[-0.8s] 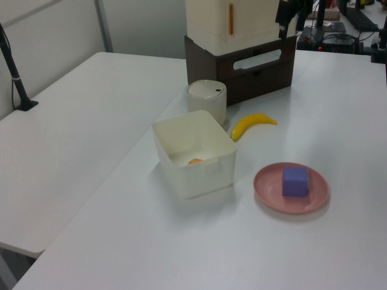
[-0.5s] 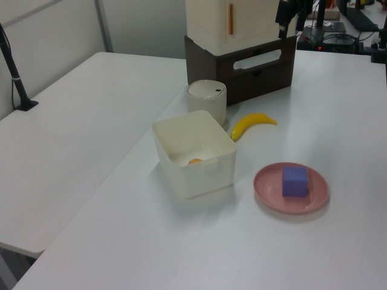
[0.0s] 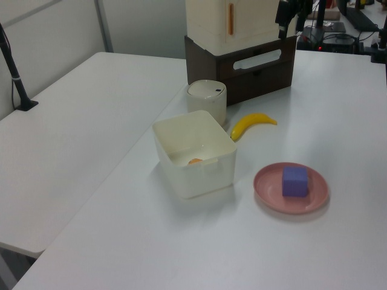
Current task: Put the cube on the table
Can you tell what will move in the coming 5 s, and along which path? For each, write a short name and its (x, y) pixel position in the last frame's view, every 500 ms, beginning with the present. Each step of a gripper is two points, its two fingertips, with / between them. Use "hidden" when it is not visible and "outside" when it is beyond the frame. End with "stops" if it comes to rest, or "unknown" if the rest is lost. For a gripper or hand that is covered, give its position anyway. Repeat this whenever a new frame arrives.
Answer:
purple cube: (295, 182) (295, 182) (295, 182) (295, 182) (295, 182) (295, 182) (295, 182) (295, 182) (295, 182) (292, 179) (280, 162)
black robot gripper: (282, 38)/(299, 30) (282, 39)/(299, 31) (282, 42)/(297, 34) (278, 56)/(292, 46) (277, 76)/(287, 63) (286, 110)/(286, 93) (304, 143)/(299, 122) (310, 167)/(303, 146) (305, 186)/(300, 165) (298, 191)/(295, 172) (282, 173)/(284, 156)

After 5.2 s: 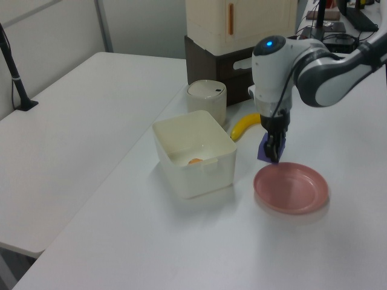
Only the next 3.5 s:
purple cube: (272, 149) (269, 132) stops
black robot gripper: (272, 159)/(277, 144) (266, 139)/(277, 125) (263, 134)/(279, 118) (260, 110)/(278, 94) (273, 67)/(291, 53) (298, 24)/(312, 13) (296, 24)/(309, 14) (296, 26)/(308, 16)

